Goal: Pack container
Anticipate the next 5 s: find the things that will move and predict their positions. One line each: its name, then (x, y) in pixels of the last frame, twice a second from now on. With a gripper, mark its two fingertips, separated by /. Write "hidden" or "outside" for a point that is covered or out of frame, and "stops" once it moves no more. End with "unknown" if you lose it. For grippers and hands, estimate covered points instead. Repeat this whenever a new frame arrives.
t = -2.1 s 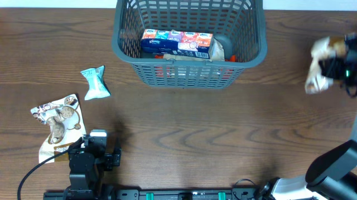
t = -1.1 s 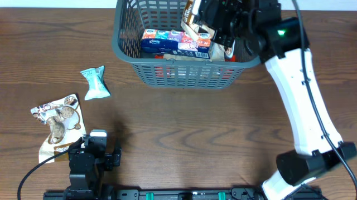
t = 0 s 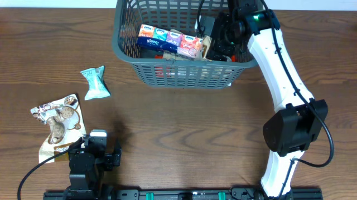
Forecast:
small teal packet: (95, 83) (95, 83) (95, 83) (95, 83) (95, 83) (95, 83) (95, 83) (95, 83) (95, 83) (95, 84) (121, 58)
robot's left gripper: (83, 137)/(114, 139) (83, 133)/(114, 133) (81, 114)/(114, 115) (76, 83)/(109, 84) (67, 79)/(98, 75) (76, 79)/(104, 74) (81, 80)/(107, 75) (84, 88)/(108, 82) (90, 85)/(102, 82) (94, 87)/(98, 86) (67, 41)/(72, 40)
robot's right gripper: (207, 55)/(216, 29) (249, 0)/outside (331, 40)/outside (286, 81)/(310, 92) (275, 94)/(297, 103) stops

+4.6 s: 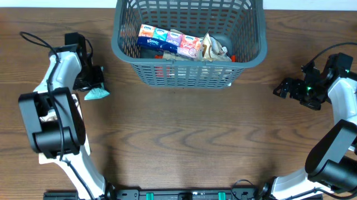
small teal packet: (95, 84) (128, 52) (160, 20) (179, 8) (177, 26) (176, 44) (174, 55) (173, 58) stops
robot's left gripper: (93, 85)/(97, 84) (61, 31)/(66, 30) outside (173, 20)/(175, 23) (172, 32)/(174, 35) (164, 25)/(177, 46) (155, 17)/(171, 39) (148, 14)/(168, 39) (101, 5)/(133, 24) (8, 54)/(52, 52) (35, 118)/(66, 106)

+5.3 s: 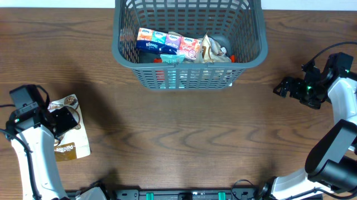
beige pouch with brown label: (61, 128) (61, 128) (61, 128) (61, 128) (61, 128) (62, 127) (64, 122) (70, 108) (79, 77) (89, 36) (136, 19)
robot's left gripper: (37, 137)/(66, 121) (47, 133)/(73, 120) (43, 133)/(69, 119) (35, 132)/(61, 117) (31, 124)/(58, 110) (42, 129)/(67, 117) (54, 124)/(68, 116) (63, 111)/(67, 108) (67, 67)/(69, 67) (72, 12)/(74, 12) (132, 0)/(133, 1)

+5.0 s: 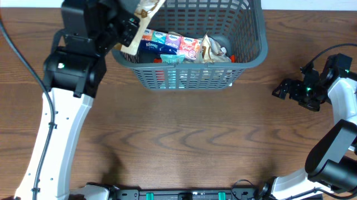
beige pouch with brown label: (136, 19) hidden (195, 18) (190, 35) (187, 35) stops
robot's left gripper: (132, 0)/(133, 1) outside (186, 12)/(186, 12) (183, 19)/(190, 38) (175, 7)/(188, 34) outside outside (59, 77)/(95, 75) (79, 95)/(111, 96) stops
robot's right gripper: (274, 93)/(296, 103) (275, 92)/(297, 101) (276, 88)/(298, 98) (276, 88)/(299, 97) (279, 81)/(302, 89) (323, 11)/(354, 16) (348, 1)/outside (290, 75)/(325, 84) (273, 108)/(302, 117) (269, 118)/(298, 127) (266, 130)/(295, 140)

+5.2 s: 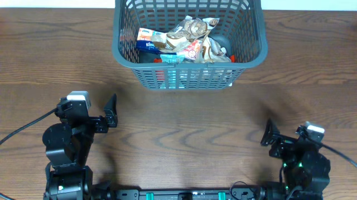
robot's left gripper: (79, 94)/(111, 96) (79, 94)/(111, 96) (79, 94)/(111, 96) (79, 94)/(111, 96) (79, 94)/(111, 96) (84, 95)/(117, 98) (85, 106)/(117, 107) (85, 114)/(115, 113) stops
robot's right gripper: (272, 120)/(302, 129) (258, 107)/(286, 110) (255, 110)/(284, 112) stops

